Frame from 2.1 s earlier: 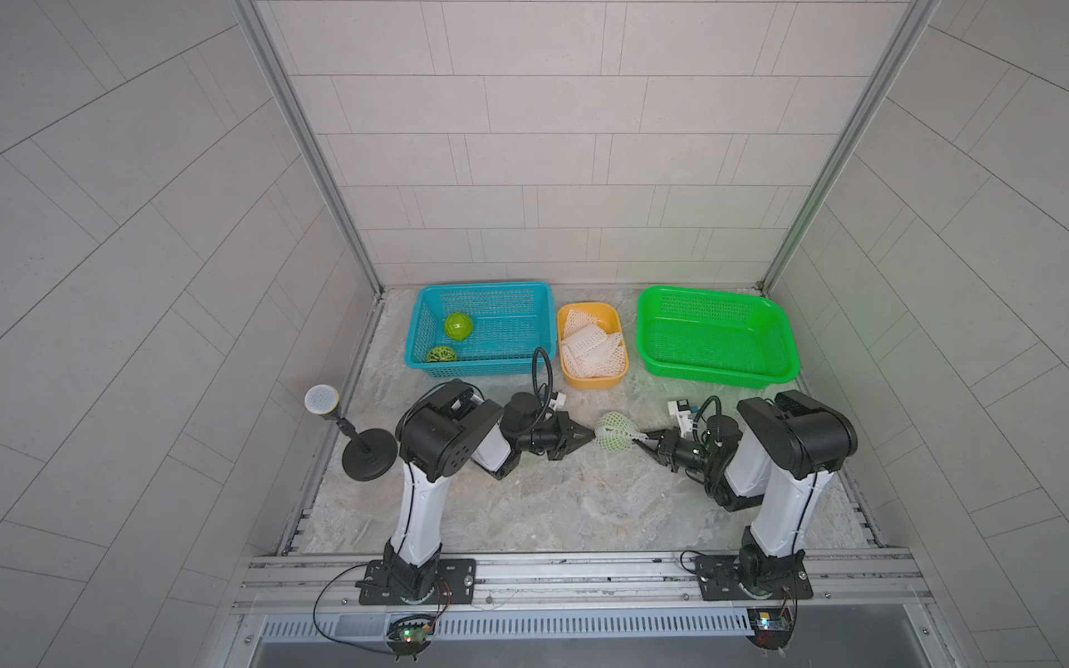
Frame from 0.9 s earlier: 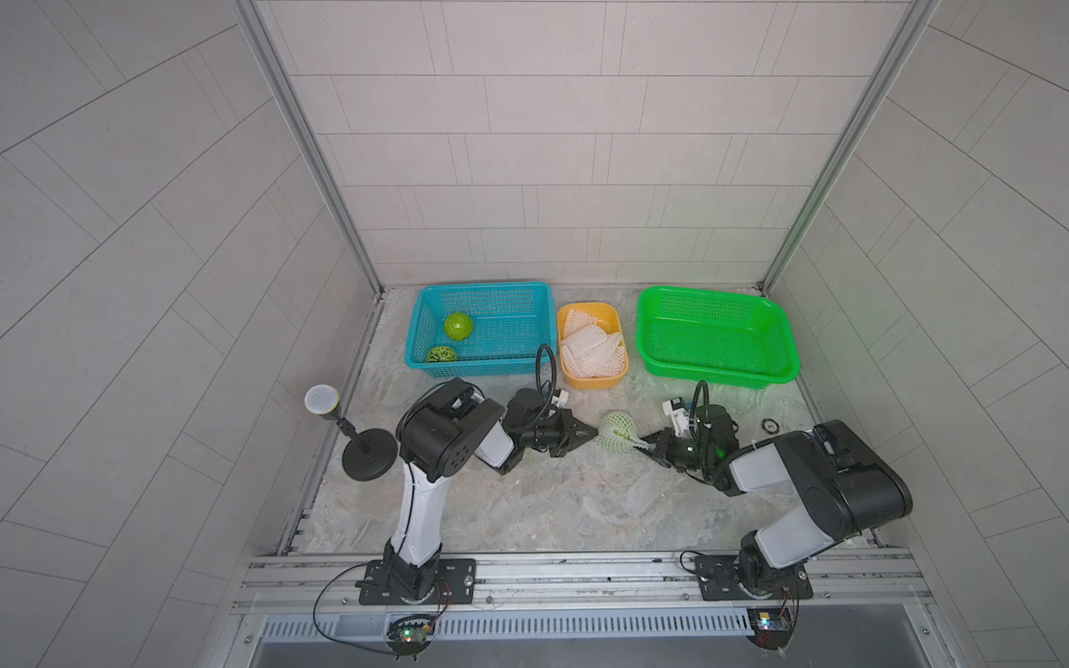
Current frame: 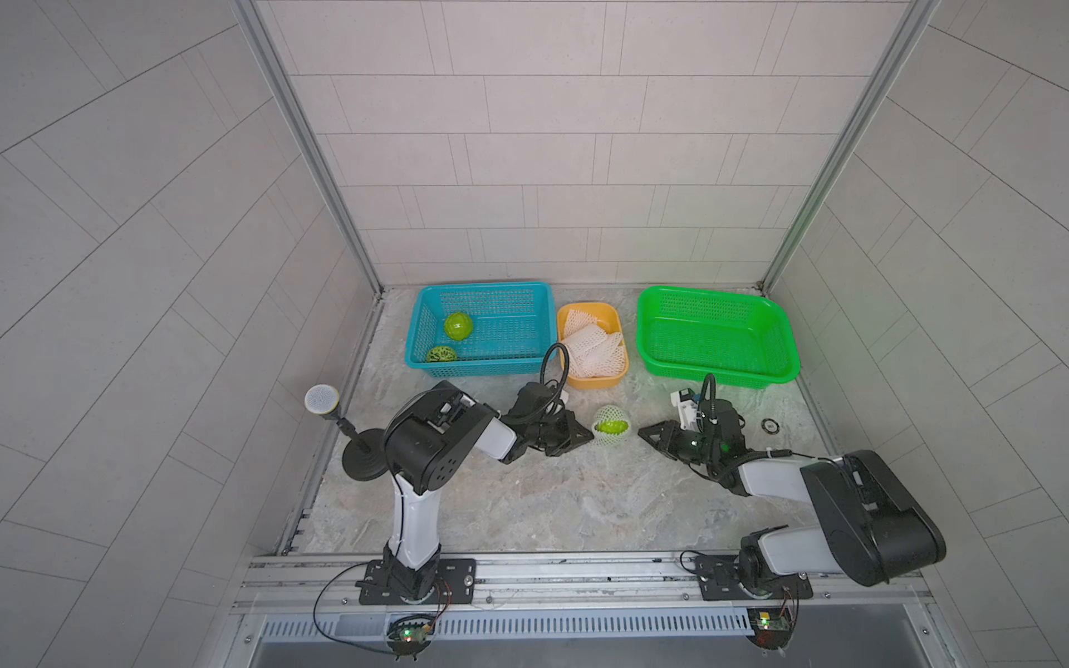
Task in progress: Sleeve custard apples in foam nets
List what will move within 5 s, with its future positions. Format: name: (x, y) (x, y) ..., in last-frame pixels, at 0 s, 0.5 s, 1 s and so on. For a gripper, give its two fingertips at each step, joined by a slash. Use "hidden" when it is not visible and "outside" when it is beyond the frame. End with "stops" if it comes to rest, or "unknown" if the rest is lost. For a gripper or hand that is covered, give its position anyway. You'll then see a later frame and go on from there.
left gripper: (595, 434)/(595, 438) (596, 431)/(593, 438) (587, 429)/(580, 438) (573, 429)/(565, 441) (568, 436)/(558, 448) stops
right gripper: (638, 431)/(638, 434) (648, 424)/(648, 429) (639, 425)/(641, 439) (621, 417)/(625, 441) (613, 411)/(614, 433) (610, 411)/(612, 434) (605, 419)/(610, 442) (599, 432)/(608, 456) stops

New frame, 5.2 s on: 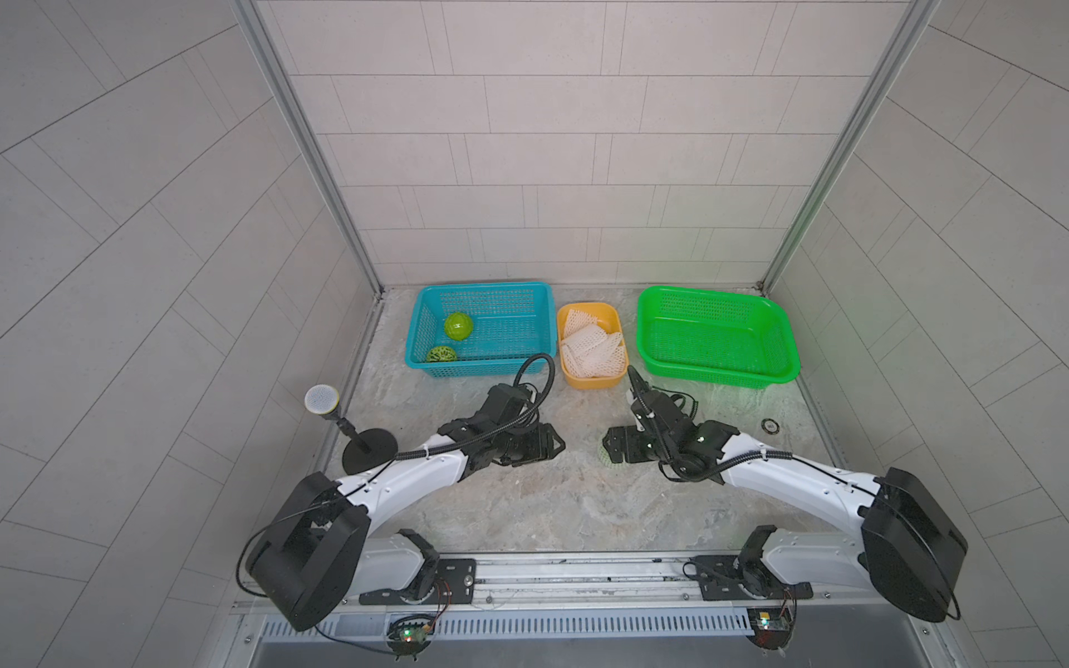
green custard apple: (623, 441) hidden (615, 439) (614, 436) (614, 417) (619, 415) (621, 426) stops
white foam net: (621, 439) hidden (615, 438) (614, 435) (613, 415) (618, 414) (621, 425) stops
left gripper: (566, 443)/(556, 453) (566, 443)/(556, 453) (566, 444)/(556, 454) (566, 444)/(556, 454) (560, 422)/(551, 434) (566, 399)/(561, 408) (582, 395)/(580, 400) (595, 408)/(594, 414) stops
right gripper: (606, 433)/(611, 459) (605, 438)/(610, 464) (599, 438)/(605, 463) (595, 437)/(603, 462) (597, 426)/(616, 456) (609, 418)/(617, 451) (621, 416)/(606, 449) stops

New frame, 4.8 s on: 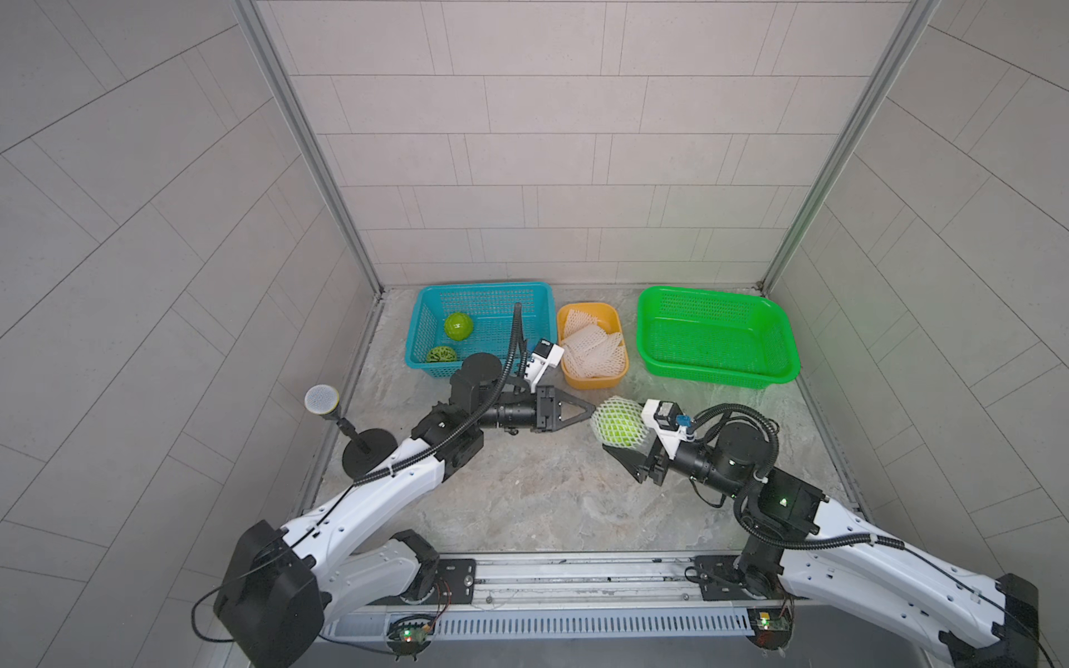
green custard apple: (620, 424) (615, 427) (613, 428) (617, 425) (611, 427) (602, 426) (604, 408) (634, 370) (668, 328) (670, 318) (663, 323)
white foam net: (620, 423) (615, 425) (613, 426) (614, 423) (607, 425) (599, 424) (601, 408) (632, 370) (668, 328) (670, 318) (663, 323)
left gripper: (596, 407)/(593, 416) (598, 403)/(596, 410) (601, 407)/(598, 414) (600, 407)/(598, 414) (595, 403)/(592, 410) (548, 385)/(542, 400) (540, 387)/(532, 403) (545, 394)/(537, 409) (552, 402)/(544, 415) stops
right gripper: (625, 411)/(603, 446) (620, 412)/(599, 447) (618, 412)/(596, 448) (622, 411)/(601, 446) (617, 412)/(597, 450) (606, 411)/(589, 452) (605, 393)/(591, 432) (630, 359)/(621, 390) (660, 323)/(655, 346) (660, 313)/(657, 333) (650, 319)/(648, 337)

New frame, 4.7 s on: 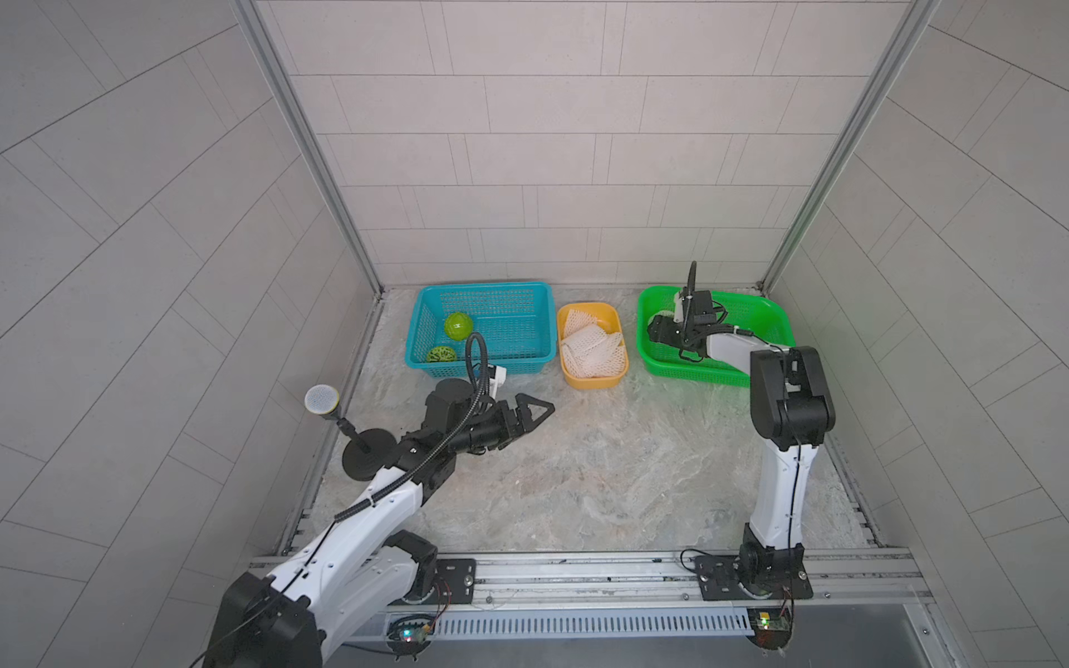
left gripper: (555, 404)/(546, 417) (555, 404)/(546, 417) (550, 397)/(541, 413) (546, 390)/(536, 409) (529, 373)/(525, 394) (494, 337)/(499, 356) (475, 320)/(479, 338) (467, 325)/(462, 345) (467, 338)/(450, 357) stops
right gripper: (653, 319)/(651, 337) (648, 319)/(646, 337) (647, 321)/(647, 342) (645, 323)/(648, 346) (634, 370)/(643, 396) (624, 420)/(641, 450) (627, 426)/(645, 458) stops

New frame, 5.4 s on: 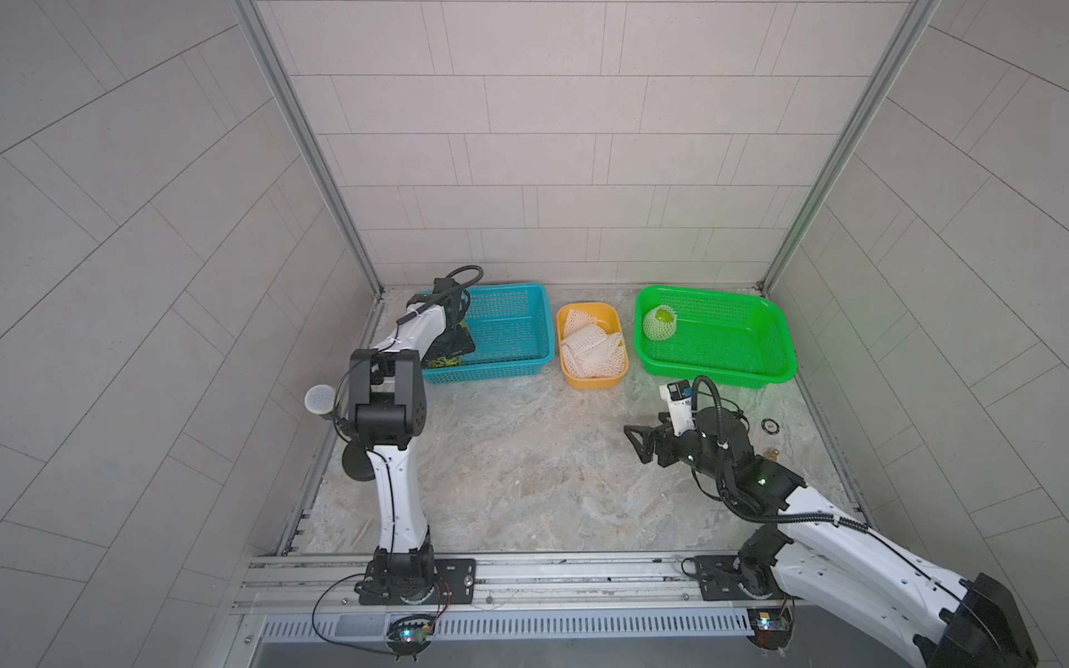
dark-speckled green custard apple: (446, 359) (446, 357) (449, 348) (463, 343) (516, 351) (574, 373) (591, 391) (601, 403) (607, 409) (620, 408) (633, 418)
left gripper: (468, 344)/(448, 362) (471, 345)/(448, 361) (470, 338)/(450, 354) (480, 332)/(463, 351) (529, 338)/(514, 362) (584, 358)/(573, 387) (600, 377)/(585, 406) (610, 392)/(591, 421) (606, 391)/(593, 419) (575, 368)/(578, 395) (548, 380)/(538, 406)
right gripper: (625, 428)/(645, 463) (623, 428)/(644, 462) (622, 428)/(644, 461) (621, 424)/(644, 458) (623, 407)/(635, 443) (625, 387)/(606, 423) (611, 381)/(597, 425) (599, 381)/(589, 426) (601, 387)/(589, 427) (617, 389)/(602, 421) (633, 402)/(614, 425)

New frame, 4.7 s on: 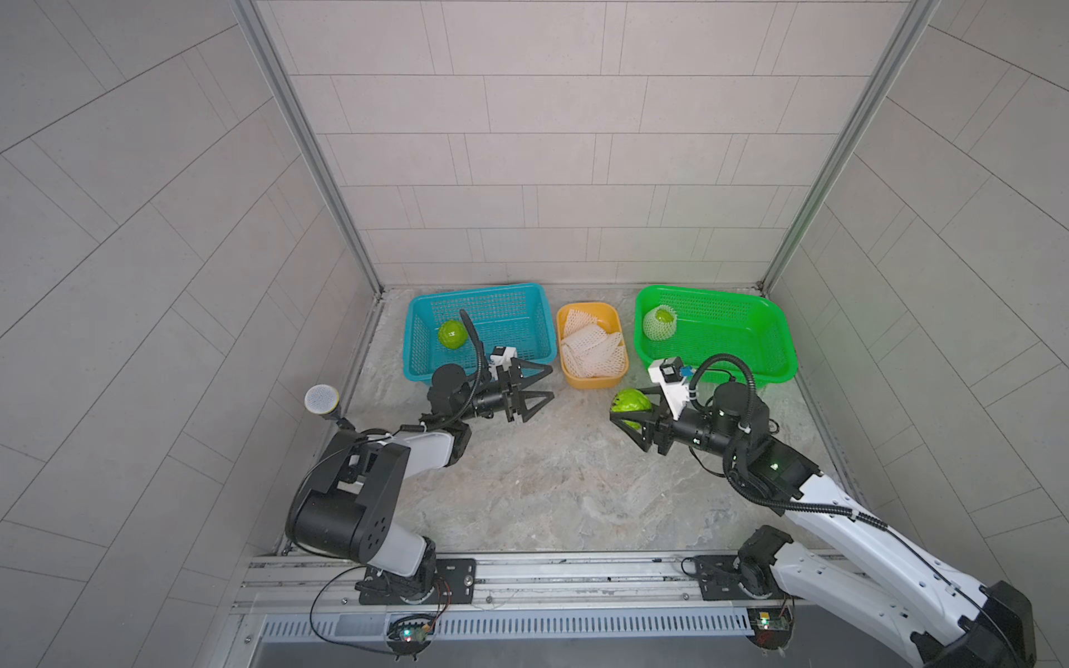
dark-speckled green custard apple: (630, 409) (636, 426) (621, 433) (612, 434) stops
left gripper: (553, 367)/(555, 396) (543, 391)/(524, 416) (531, 411)/(506, 434) stops
right gripper: (630, 392)/(610, 416) (636, 411)/(618, 433) (608, 421)/(616, 449) (600, 428)/(607, 457) (592, 430)/(601, 460) (591, 430)/(603, 459) (595, 407)/(606, 434) (596, 376)/(603, 402) (591, 357)/(597, 381) (592, 341)/(596, 365) (603, 334)/(608, 361)

